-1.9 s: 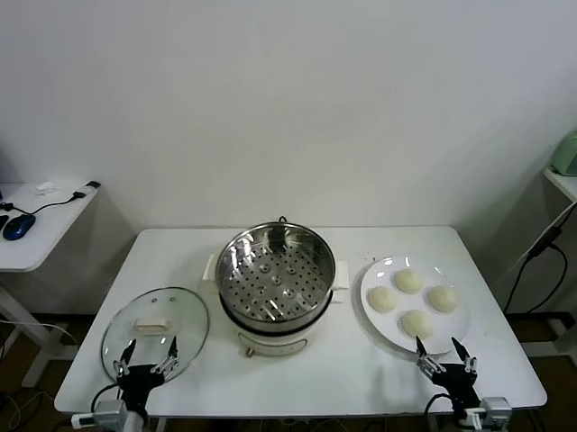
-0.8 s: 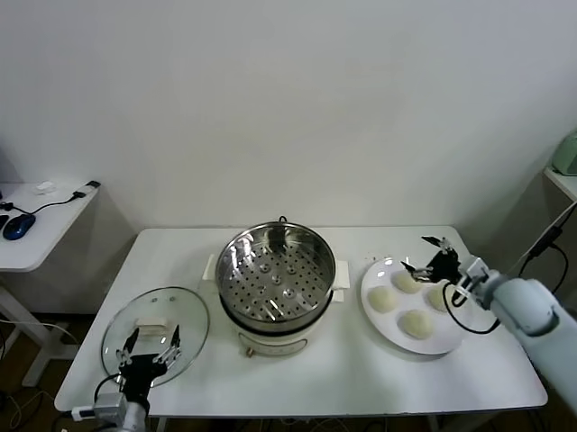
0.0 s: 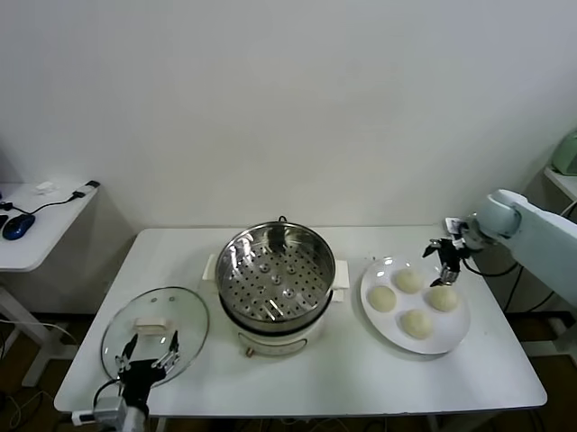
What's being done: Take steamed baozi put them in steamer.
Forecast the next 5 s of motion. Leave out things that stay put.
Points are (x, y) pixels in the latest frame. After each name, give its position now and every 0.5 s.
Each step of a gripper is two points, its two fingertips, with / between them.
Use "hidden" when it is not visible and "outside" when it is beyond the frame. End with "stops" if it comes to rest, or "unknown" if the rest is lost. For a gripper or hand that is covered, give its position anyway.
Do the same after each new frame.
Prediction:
white baozi: (408, 281) (408, 281) (408, 281) (400, 254) (363, 232) (304, 234) (286, 254) (278, 254) stops
robot's left gripper: (135, 332)/(174, 328) (137, 336)/(175, 331) (138, 336)/(177, 331) (142, 333)/(181, 329) (151, 328)/(189, 325) (154, 327)/(193, 325) (157, 330)/(196, 329) (156, 330)/(195, 328) (159, 326)/(198, 325) (156, 323)/(195, 321) (152, 325)/(191, 323)
robot's right gripper: (421, 259)/(428, 287) (412, 267)/(418, 293) (409, 272)/(413, 292) (400, 242)/(406, 260) (320, 208)/(337, 225) (283, 247)/(307, 255) (271, 253)/(293, 257) (264, 249)/(295, 257) (300, 216)/(330, 235) (385, 238)/(401, 269) (392, 273)/(399, 303)

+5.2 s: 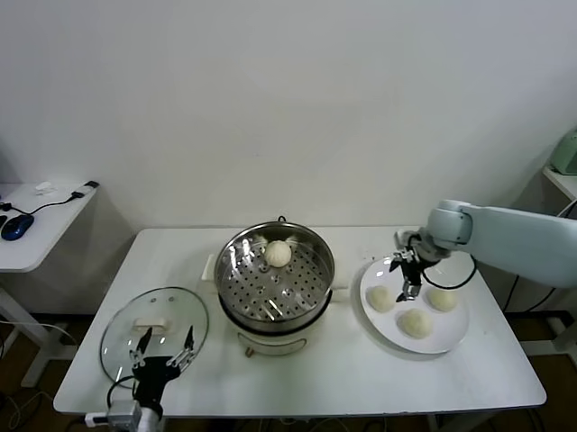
white baozi: (381, 299) (381, 299) (382, 294) (358, 233) (301, 248) (254, 263) (246, 275) stops
robot's left gripper: (150, 325)/(190, 323) (153, 324)/(193, 323) (155, 324)/(195, 322) (159, 318)/(199, 318) (167, 316)/(207, 317) (167, 316)/(206, 317) (168, 316)/(207, 316) (168, 314)/(208, 314) (166, 311)/(205, 311) (164, 315)/(204, 315) (164, 320)/(203, 319)
robot's right gripper: (388, 279)/(393, 308) (383, 290)/(384, 313) (383, 272)/(385, 292) (327, 218)/(328, 239) (268, 240)/(269, 262) (251, 262)/(251, 284) (247, 266)/(247, 293) (270, 237)/(274, 269) (372, 240)/(381, 273) (411, 287)/(421, 320) (420, 305)/(429, 337)

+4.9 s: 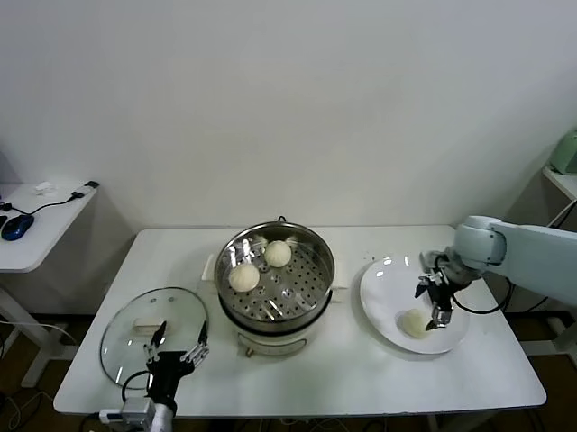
white baozi: (417, 324) (417, 324) (417, 322) (407, 283) (335, 225) (284, 281) (274, 298) (269, 303) stops
robot's right gripper: (420, 303)/(429, 336) (419, 312)/(426, 343) (419, 312)/(423, 335) (394, 252)/(402, 274) (309, 230)/(331, 249) (270, 284)/(297, 292) (262, 302)/(288, 308) (259, 287)/(294, 296) (319, 223)/(348, 245) (411, 238)/(428, 268) (443, 271)/(456, 300)

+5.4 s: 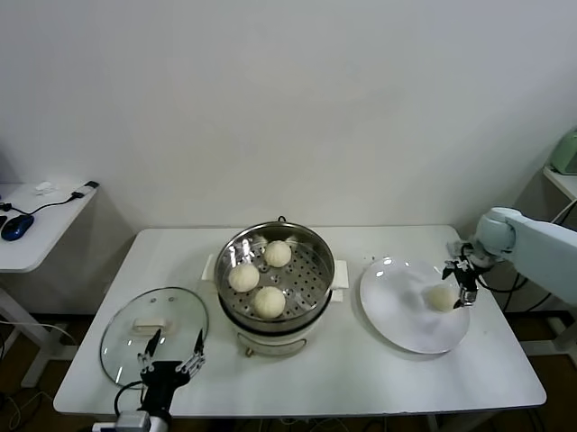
white baozi: (442, 298) (442, 297) (438, 283) (365, 242) (313, 244) (304, 269) (302, 272) stops
robot's left gripper: (159, 327)/(199, 327) (162, 327)/(202, 327) (162, 325)/(203, 325) (167, 318)/(208, 318) (164, 315)/(205, 316) (165, 315)/(205, 315) (162, 315)/(204, 315) (158, 313)/(200, 312) (142, 305)/(184, 303) (130, 302)/(172, 300) (122, 300)/(165, 303)
robot's right gripper: (444, 281)/(454, 310) (441, 287)/(447, 307) (432, 266)/(437, 285) (356, 217)/(360, 237) (311, 242)/(314, 263) (304, 264)/(307, 284) (304, 263)/(308, 290) (296, 222)/(296, 254) (325, 157)/(307, 185) (391, 176)/(362, 192) (424, 249)/(392, 256)

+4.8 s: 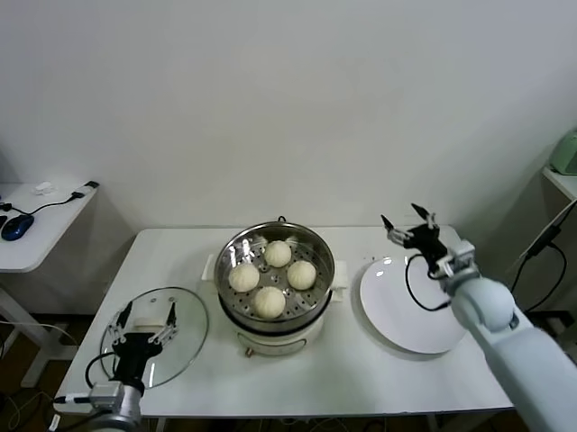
glass lid with white handle: (154, 337) (154, 337) (154, 337) (154, 337) (154, 337) (154, 337) (150, 334) (141, 322) (135, 295) (172, 274) (227, 269)
robot's left gripper: (130, 300)/(172, 300) (100, 299)/(143, 306) (114, 308)/(139, 323) (132, 314)/(147, 331) (137, 306)/(149, 324) (143, 310)/(150, 320) (146, 313)/(147, 314) (131, 303)/(132, 304) (119, 268)/(120, 270) (155, 242)/(156, 244) (216, 238)/(217, 240)
robot's right gripper: (414, 216)/(383, 227) (433, 286)/(400, 290) (443, 309)/(408, 310) (446, 312)/(412, 312) (445, 314)/(410, 313) (440, 316)/(405, 317) (435, 320)/(401, 320) (436, 318)/(401, 320) (436, 319)/(401, 320) (433, 317)/(398, 319) (437, 321)/(402, 322)

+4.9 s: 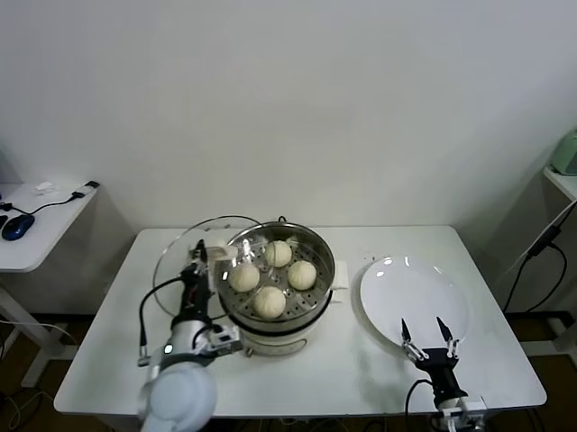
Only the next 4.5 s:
glass lid with white handle: (213, 269) (266, 269) (282, 272) (277, 274) stops
robot's left gripper: (199, 239)/(200, 241) (256, 236)/(257, 238) (277, 240)/(278, 242) (275, 243)/(275, 245) (270, 244)/(271, 247) (273, 239)/(277, 255) (247, 234)/(267, 258) (159, 252)/(202, 262) (146, 295)/(184, 296) (145, 311)/(182, 309)
robot's right gripper: (435, 319)/(399, 321) (446, 324)/(410, 324) (455, 324)/(418, 322) (457, 323)/(420, 322) (454, 323)/(417, 322) (450, 320)/(413, 319) (445, 318)/(408, 317) (434, 313)/(398, 314) (430, 315)/(395, 316) (427, 317)/(392, 319)

